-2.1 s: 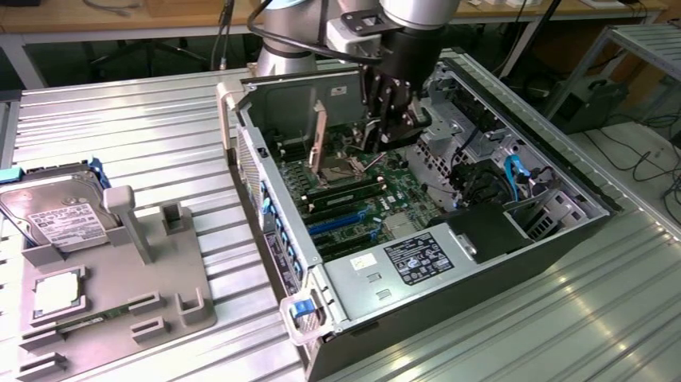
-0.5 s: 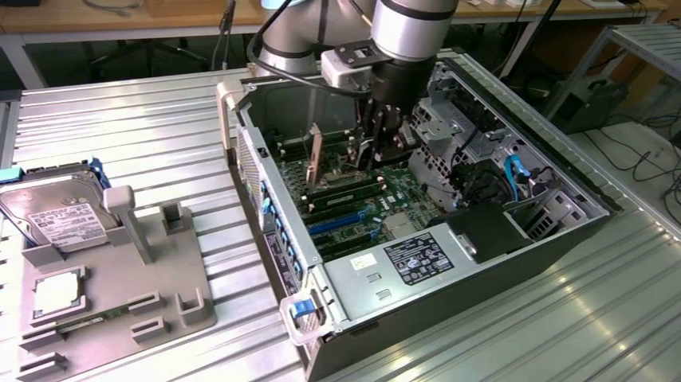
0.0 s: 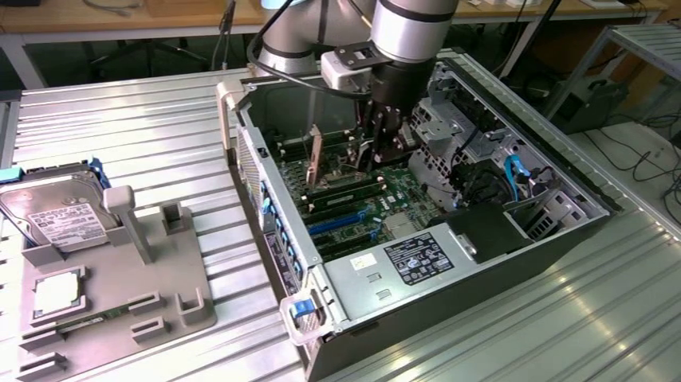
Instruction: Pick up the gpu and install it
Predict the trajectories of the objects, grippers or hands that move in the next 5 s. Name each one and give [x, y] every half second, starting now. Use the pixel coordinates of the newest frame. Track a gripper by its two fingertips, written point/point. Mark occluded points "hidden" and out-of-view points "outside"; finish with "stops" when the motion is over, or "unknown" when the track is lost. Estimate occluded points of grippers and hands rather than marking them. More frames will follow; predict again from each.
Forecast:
graphics card with metal bracket: [364, 153] [364, 160] [361, 167] [356, 173] [353, 179] [350, 185] [347, 191] [344, 196] [340, 200] [337, 204] [336, 206]
gripper: [369, 160]/[374, 169] [367, 167]/[373, 176] [365, 171]/[370, 180] [360, 176]/[365, 185] [359, 183]/[364, 192] [353, 190]/[358, 200] [350, 196]/[355, 205] [350, 202]/[355, 211] [347, 206]/[352, 215] [343, 209]/[347, 219] [341, 210]/[346, 220]

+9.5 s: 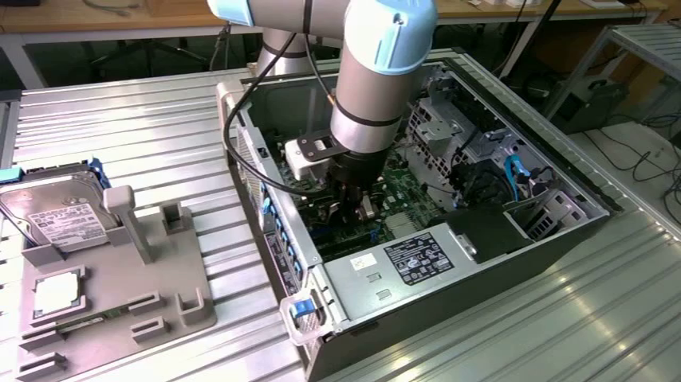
gripper: [337, 215]/[342, 225] [335, 217]/[340, 226] [335, 217]/[340, 226] [336, 213]/[341, 222] [336, 214]/[341, 223] [335, 216]/[340, 226] [339, 199]/[346, 213] [344, 186]/[351, 200] [345, 186]/[351, 198] [348, 192]/[348, 192] [348, 192]/[348, 192]

